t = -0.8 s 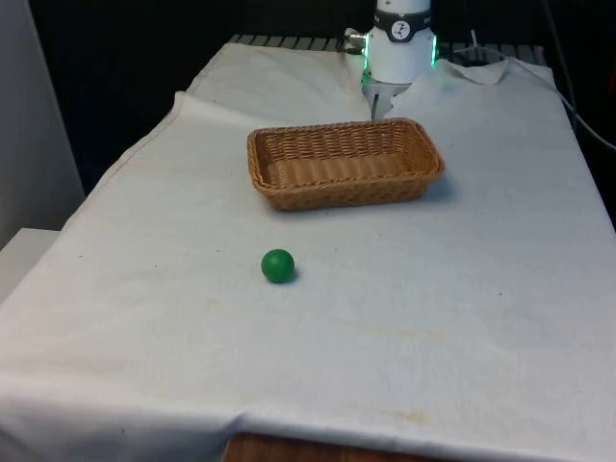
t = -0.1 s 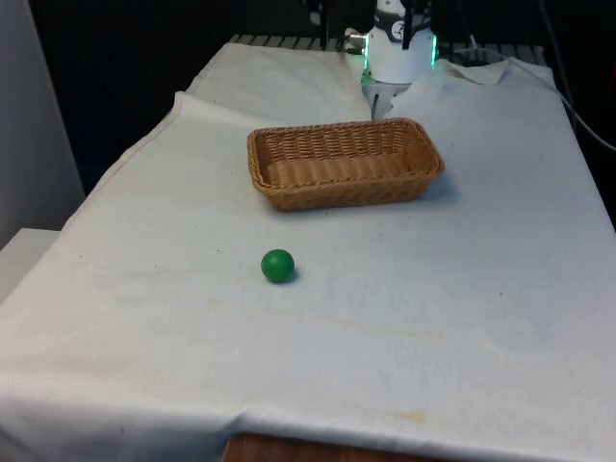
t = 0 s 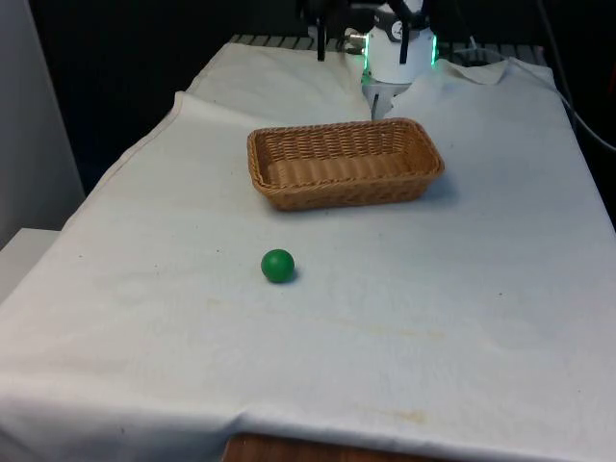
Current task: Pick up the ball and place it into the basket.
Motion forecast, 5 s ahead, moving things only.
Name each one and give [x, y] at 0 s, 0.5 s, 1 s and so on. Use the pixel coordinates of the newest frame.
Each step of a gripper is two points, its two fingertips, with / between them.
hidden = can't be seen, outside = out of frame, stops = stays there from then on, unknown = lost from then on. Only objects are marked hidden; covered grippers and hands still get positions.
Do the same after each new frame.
green ball: [278, 266] [278, 266] [278, 266] [278, 266] [278, 266] [278, 266] [271, 264] [270, 248] [275, 221] [283, 184] [294, 143]
black robot gripper: [321, 60]/[402, 63] [302, 107]/[380, 112] [283, 153]/[357, 159] [254, 183]/[325, 190] [234, 217]/[303, 225] [230, 250]/[297, 259] [240, 269]/[288, 275] [249, 257]/[286, 261] [255, 231]/[292, 234] [264, 195]/[302, 197] [274, 156]/[313, 155]

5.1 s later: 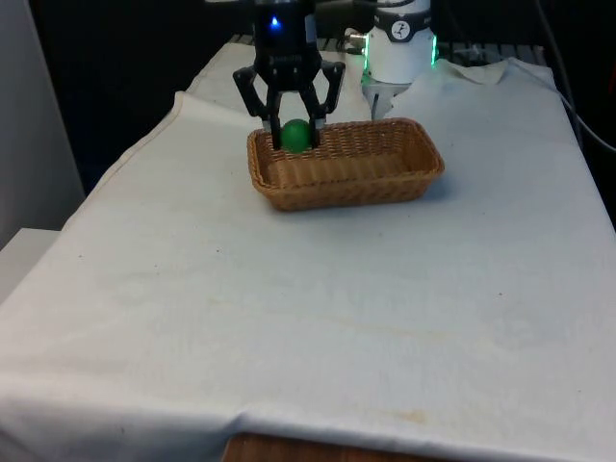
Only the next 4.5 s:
green ball: [296, 136] [312, 126] [316, 118] [327, 129] [346, 147] [355, 161] [365, 175] stops
black robot gripper: [276, 149]/[315, 147] [294, 139]/[330, 138] [298, 132]/[334, 130] [309, 141]/[344, 142] [328, 157]/[361, 160] [338, 170]/[370, 173] [328, 166]/[382, 172] [325, 155]/[386, 161] [330, 132]/[394, 135] [349, 111]/[418, 110]

